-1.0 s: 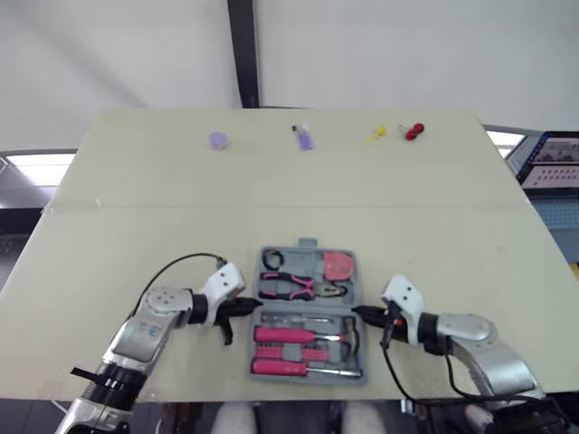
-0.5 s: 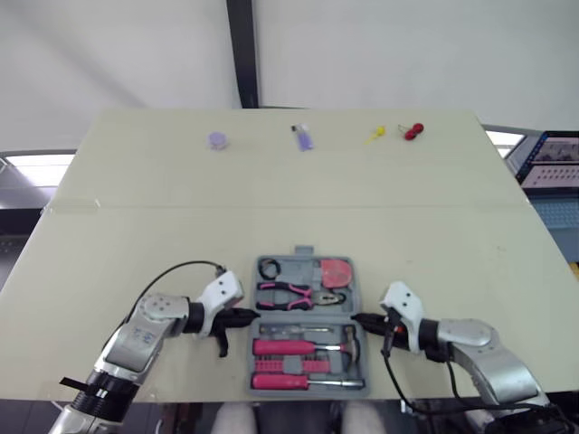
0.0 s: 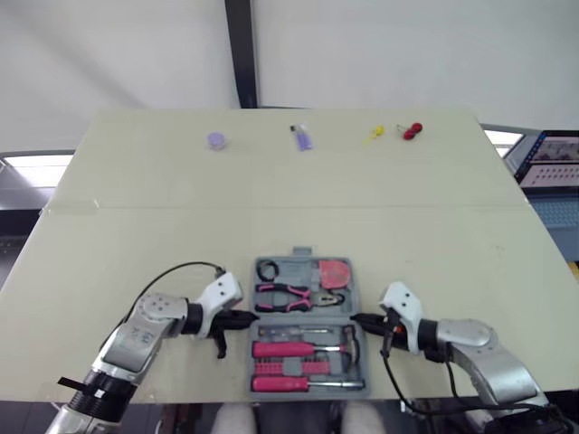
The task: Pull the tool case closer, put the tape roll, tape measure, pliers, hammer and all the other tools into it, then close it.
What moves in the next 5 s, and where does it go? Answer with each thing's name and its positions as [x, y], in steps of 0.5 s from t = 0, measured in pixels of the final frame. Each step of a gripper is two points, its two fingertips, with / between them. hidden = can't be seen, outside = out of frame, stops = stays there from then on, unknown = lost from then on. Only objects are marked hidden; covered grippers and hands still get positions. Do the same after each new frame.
left gripper: [260, 317]/[255, 320] [260, 318]/[255, 321] [260, 319]/[255, 321] [260, 319]/[255, 322] [260, 320]/[256, 322] [261, 320]/[257, 323] [261, 327]/[256, 329] [260, 338]/[255, 339] [258, 350]/[255, 349] [261, 359]/[256, 357] [261, 365]/[256, 361]
right gripper: [349, 317]/[354, 320] [349, 317]/[354, 320] [349, 317]/[354, 320] [349, 317]/[354, 320] [350, 318]/[355, 320] [351, 318]/[355, 321] [352, 312]/[356, 314] [353, 300]/[358, 303] [355, 289]/[359, 292] [341, 277]/[346, 279] [322, 270]/[329, 273]

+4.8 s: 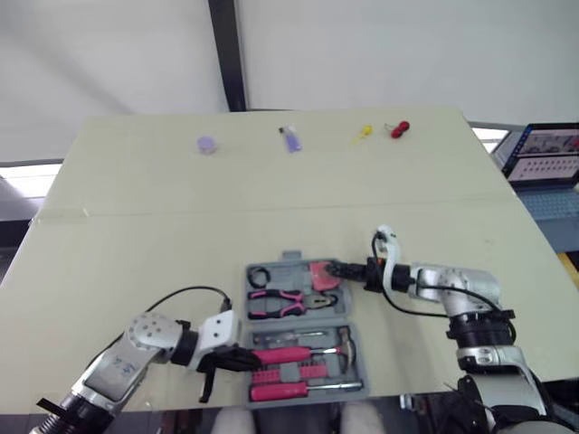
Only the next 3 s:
gray tool case: [302, 332] [298, 334] [298, 334] [299, 335] [303, 348] [308, 361] [308, 363]
left gripper: [263, 364]/[258, 360] [258, 366]/[253, 363] [255, 363]/[250, 361] [252, 359]/[247, 359] [248, 354]/[244, 356] [229, 342]/[222, 338] [184, 302]/[164, 277]
right gripper: [326, 269]/[332, 271] [318, 273]/[325, 276] [326, 279]/[330, 273] [334, 286]/[335, 269] [341, 313]/[340, 287] [358, 330]/[355, 302] [411, 301]/[422, 278]

